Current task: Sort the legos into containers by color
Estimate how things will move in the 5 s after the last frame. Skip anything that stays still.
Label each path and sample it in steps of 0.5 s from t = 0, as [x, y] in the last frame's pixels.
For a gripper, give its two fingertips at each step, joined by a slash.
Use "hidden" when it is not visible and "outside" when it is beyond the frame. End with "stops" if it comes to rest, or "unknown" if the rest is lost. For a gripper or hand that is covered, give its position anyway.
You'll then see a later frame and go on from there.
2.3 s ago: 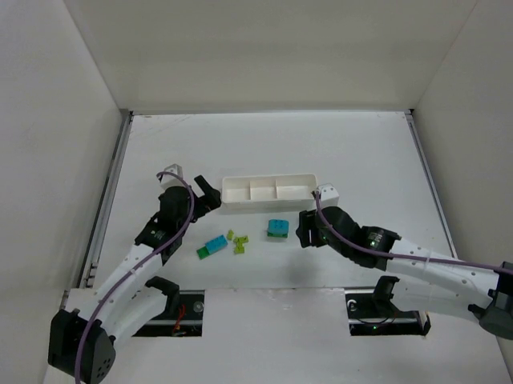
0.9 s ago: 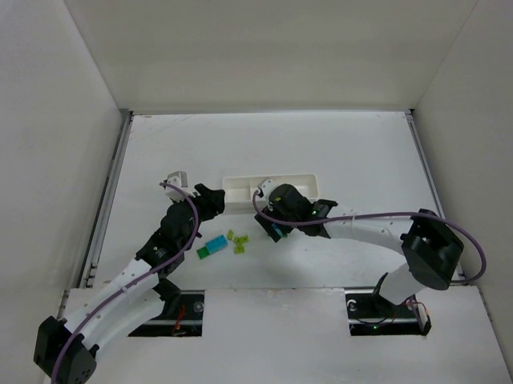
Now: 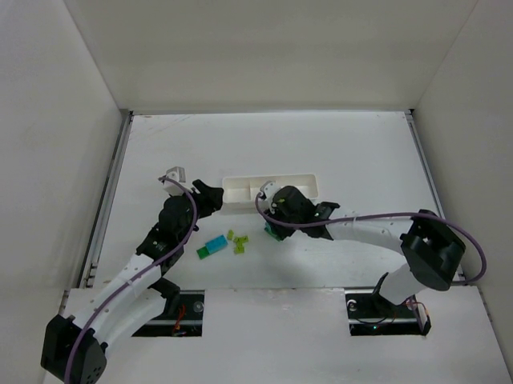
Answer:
rounded teal brick: [275, 228] [271, 210] [267, 192] [262, 179] [260, 180] [258, 181] [258, 183] [267, 179] [259, 177] [245, 180] [249, 182]
flat green plate: [273, 234] [265, 215] [255, 196] [246, 182] [245, 183] [244, 185] [243, 186] [226, 181] [222, 181] [212, 181] [209, 181]
small green piece: hidden hidden hidden [251, 181] [250, 182] [249, 183] [248, 185] [232, 180] [227, 182] [218, 181] [215, 181]
robot's left gripper: [207, 193]/[221, 188] [220, 182]/[233, 179] [234, 176]/[242, 174] [239, 180]/[246, 178] [244, 184]/[248, 180] [248, 188]/[250, 184] [246, 189]/[248, 185] [230, 183]/[232, 180] [227, 187]/[232, 185] [209, 184]/[214, 180] [211, 186]/[217, 183]
robot's right gripper: [274, 229]/[280, 223] [272, 191]/[279, 190] [261, 181]/[263, 184] [260, 178]/[260, 182] [258, 179]/[259, 183] [257, 181]/[257, 185] [257, 182]/[257, 186] [266, 179]/[267, 182] [257, 173]/[264, 174] [239, 188]/[247, 188] [246, 187]/[254, 186]

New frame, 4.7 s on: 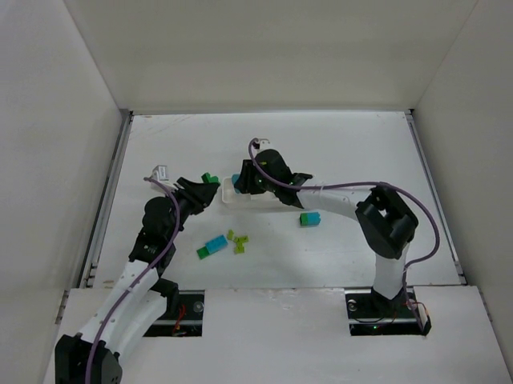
rounded teal brick: [238, 182] [257, 182] [260, 190] [268, 190] stops
flat green plate: [207, 181] [211, 181] [216, 183] [227, 185] [251, 187] [255, 187] stops
small green piece: [213, 181] [217, 182] [222, 184] [232, 185] [257, 186] [261, 186] [264, 189] stops
robot's left gripper: [210, 186]/[216, 183] [214, 187]/[220, 184] [218, 189]/[224, 186] [229, 191]/[235, 189] [254, 190]/[257, 189] [259, 189]/[261, 189] [262, 191]/[264, 191] stops
robot's right gripper: [236, 185]/[244, 184] [255, 185]/[263, 184] [256, 185]/[267, 185] [264, 178]/[272, 178] [266, 177]/[274, 179] [264, 179]/[268, 179] [261, 182]/[263, 182] stops

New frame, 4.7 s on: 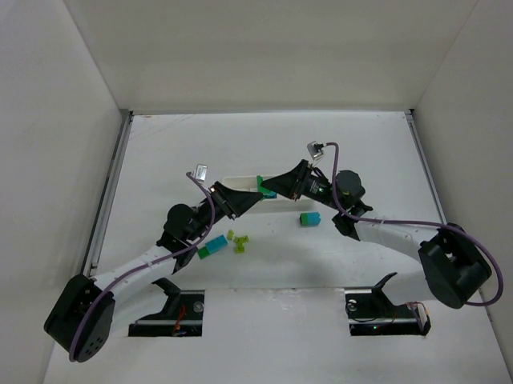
flat green plate: [260, 188] [257, 184] [251, 178] [259, 181] [271, 185] [289, 180] [300, 184] [303, 190] stops
small green piece: [265, 189] [266, 189] [275, 184] [288, 179] [298, 187] [295, 194] hidden hidden [293, 196] stops
square green brick: [304, 219] [304, 219] [304, 219] [304, 219] [304, 219] [304, 219] [304, 219] [304, 219] [304, 219] [298, 221] [284, 225]
square teal brick: [311, 218] [311, 218] [311, 218] [311, 218] [311, 218] [311, 218] [311, 218] [311, 218] [311, 218] [305, 221] [291, 225]
small teal brick: [317, 218] [317, 218] [317, 218] [317, 218] [317, 218] [317, 218] [317, 218] [317, 218] [317, 218] [312, 221] [298, 225]
robot's left gripper: [260, 193]/[262, 193] [255, 192]/[257, 192] [245, 184]/[247, 184] [252, 189]/[256, 189] [263, 191]/[269, 191] [279, 185]/[286, 186] [293, 189]/[301, 191] [295, 186]/[303, 188] [289, 189]/[299, 192] [273, 214]/[286, 217] [261, 221]/[275, 223]
robot's right gripper: [262, 182]/[262, 183] [263, 183]/[263, 184] [273, 178]/[273, 179] [289, 174]/[295, 176] [297, 180]/[306, 182] [309, 174]/[322, 178] [336, 182]/[342, 186] [331, 188]/[342, 195] [319, 203]/[331, 209] [307, 211]/[319, 216] [284, 220]/[295, 224]

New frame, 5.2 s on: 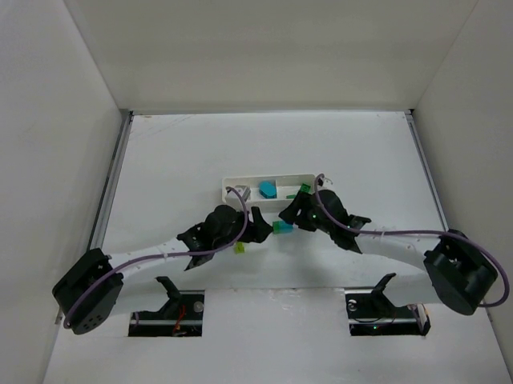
square green brick: [277, 227] [277, 227] [277, 227] hidden [273, 230] [272, 229] [268, 225] [261, 219] [255, 223] [249, 226] [246, 218]
square teal brick: [284, 227] [284, 226] [284, 227] hidden hidden hidden [273, 229] [266, 223] [260, 226] [254, 229] [252, 221]
small teal brick: [290, 226] [289, 226] [289, 227] hidden hidden hidden hidden hidden hidden hidden [258, 223]
robot's left gripper: [256, 224]/[272, 227] [255, 224]/[272, 231] [249, 208]/[264, 209] [246, 208]/[260, 208] [242, 203]/[256, 204] [238, 199]/[251, 199] [238, 200]/[250, 199] [240, 213]/[250, 209] [248, 222]/[260, 218] [253, 223]/[260, 219] [253, 218]/[258, 215]
robot's right gripper: [281, 214]/[293, 218] [292, 211]/[306, 215] [274, 228]/[292, 218] [282, 235]/[298, 219] [278, 234]/[289, 220] [274, 241]/[284, 230] [276, 235]/[282, 229] [265, 229]/[271, 223] [260, 228]/[265, 221] [257, 234]/[261, 227] [256, 232]/[262, 222]

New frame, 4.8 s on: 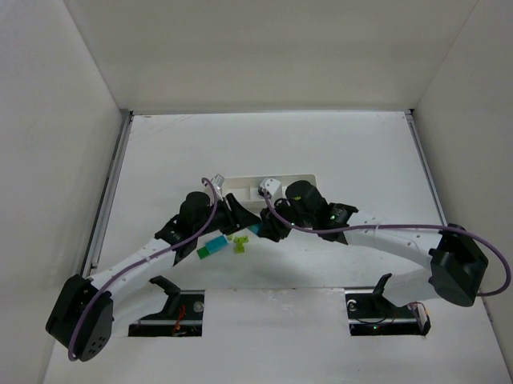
square green brick: [248, 225] [244, 208] [233, 198] [231, 195] [232, 194] [235, 196] [229, 191] [229, 192] [230, 194] [232, 193] [233, 189]
square teal brick: [254, 228] [250, 210] [239, 199] [238, 195] [238, 194] [242, 195] [236, 191] [235, 191] [237, 194] [238, 193] [240, 188]
small teal brick: [260, 231] [257, 213] [246, 199] [245, 195] [246, 194] [250, 195] [262, 190] [266, 179] [260, 188] [256, 194] [256, 194]
robot's left gripper: [254, 222]/[259, 219] [245, 204]/[250, 201] [229, 192]/[231, 189] [231, 190]/[233, 186] [232, 190]/[233, 186] [234, 192]/[236, 188] [228, 187]/[229, 184] [228, 189]/[230, 185] [229, 192]/[232, 188] [231, 190]/[233, 187] [234, 185]/[234, 181]
robot's right gripper: [257, 234]/[262, 226] [259, 233]/[270, 216] [251, 194]/[261, 194] [244, 190]/[251, 195] [243, 189]/[245, 193] [248, 191]/[249, 194] [262, 186]/[262, 190] [265, 175]/[270, 177] [262, 185]/[270, 186] [261, 179]/[275, 182] [257, 177]/[262, 183]

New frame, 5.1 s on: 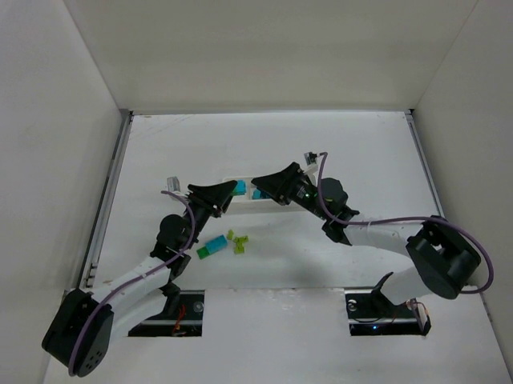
square green brick: [234, 188] [237, 190] [237, 190] [238, 192] [237, 192] [239, 195] [240, 195] hidden hidden [300, 193] [300, 194]
square teal brick: [240, 187] [244, 190] [244, 190] [252, 189] [263, 181] [267, 176] [264, 188] hidden hidden hidden hidden
robot's left gripper: [235, 184]/[235, 180] [239, 186]/[239, 183] [239, 186]/[239, 183] [240, 188]/[239, 184] [237, 187]/[236, 183] [238, 190]/[239, 186] [238, 190]/[242, 187] [245, 188]/[250, 186] [292, 173]/[299, 173] [299, 178]/[308, 179] [297, 176]/[309, 179]
robot's right gripper: [252, 180]/[257, 186] [246, 183]/[248, 188] [244, 186]/[245, 189] [247, 187]/[248, 189] [264, 177]/[264, 180] [266, 174]/[270, 177] [262, 183]/[269, 185] [269, 172]/[282, 175] [318, 181]/[329, 186] [333, 182]/[343, 187] [332, 184]/[342, 189]

